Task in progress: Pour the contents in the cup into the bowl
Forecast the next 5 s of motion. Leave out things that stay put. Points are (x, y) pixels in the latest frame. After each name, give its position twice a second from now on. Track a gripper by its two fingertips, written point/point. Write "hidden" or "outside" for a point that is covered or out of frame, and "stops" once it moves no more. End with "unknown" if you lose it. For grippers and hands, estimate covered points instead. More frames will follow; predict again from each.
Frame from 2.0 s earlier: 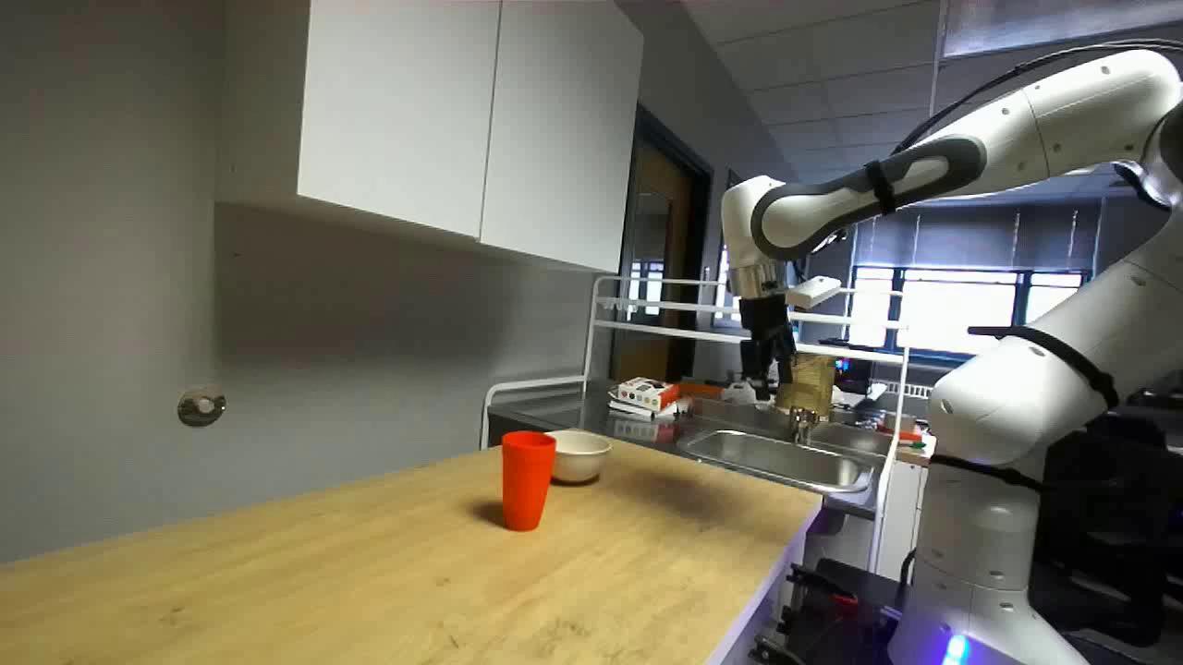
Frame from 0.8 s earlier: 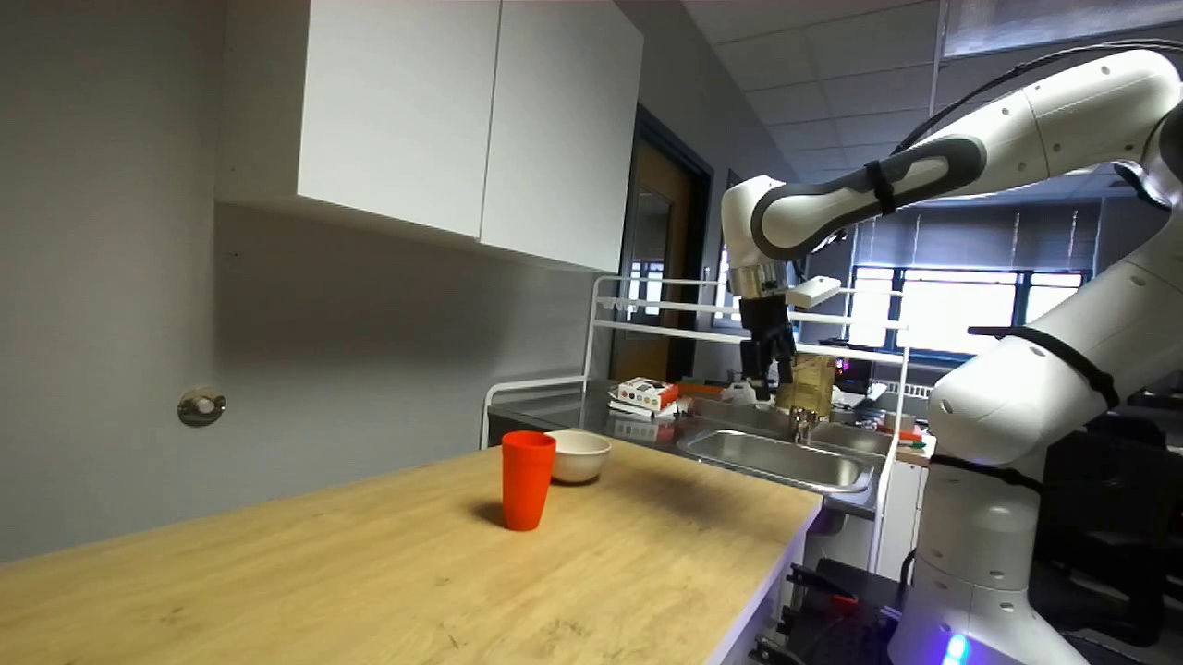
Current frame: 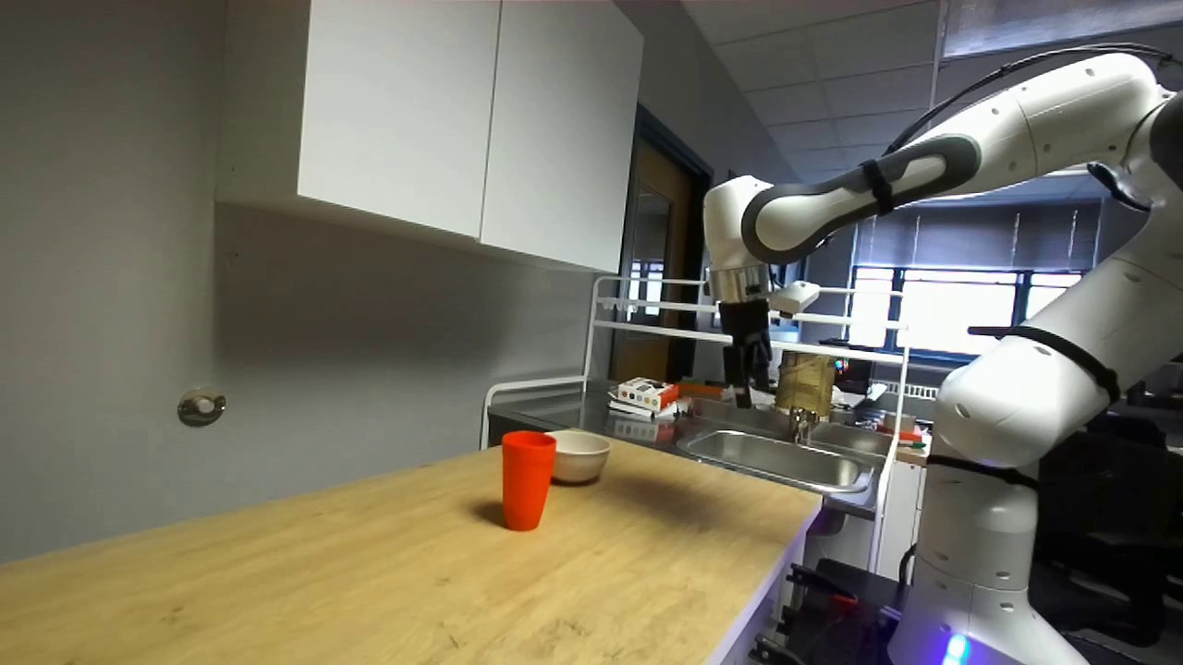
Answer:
red plastic cup: (527, 478) (527, 478) (527, 478) (527, 478) (527, 478) (527, 478) (532, 475) (575, 466) (608, 439) (608, 393) (595, 381)
gripper: (762, 388)/(744, 405) (717, 388)/(702, 405) (663, 385)/(650, 403) (599, 404)/(583, 422) (547, 428)/(529, 446) (535, 457)/(519, 474) (541, 470)/(534, 477) (570, 452)/(569, 453) (613, 425)/(612, 426) (612, 373)/(612, 373) (599, 360)/(600, 360)

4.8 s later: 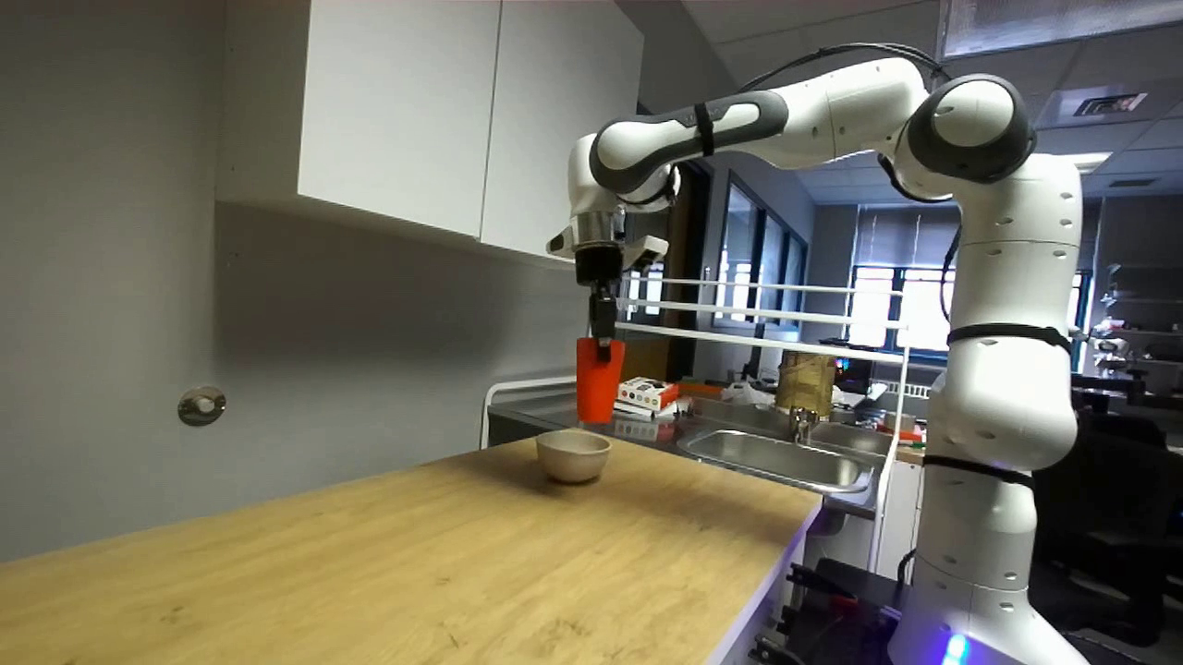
red plastic cup: (599, 379) (589, 384) (589, 394) (590, 406) (584, 411) (579, 410) (577, 410) (578, 406) (576, 400) (570, 392) (568, 391)
gripper: (604, 360)/(605, 360) (594, 364)/(594, 364) (597, 374)/(597, 373) (598, 384)/(598, 382) (591, 389)/(592, 387) (583, 388)/(583, 386) (584, 388)/(584, 386) (586, 385)/(586, 383) (579, 379)/(580, 376) stops

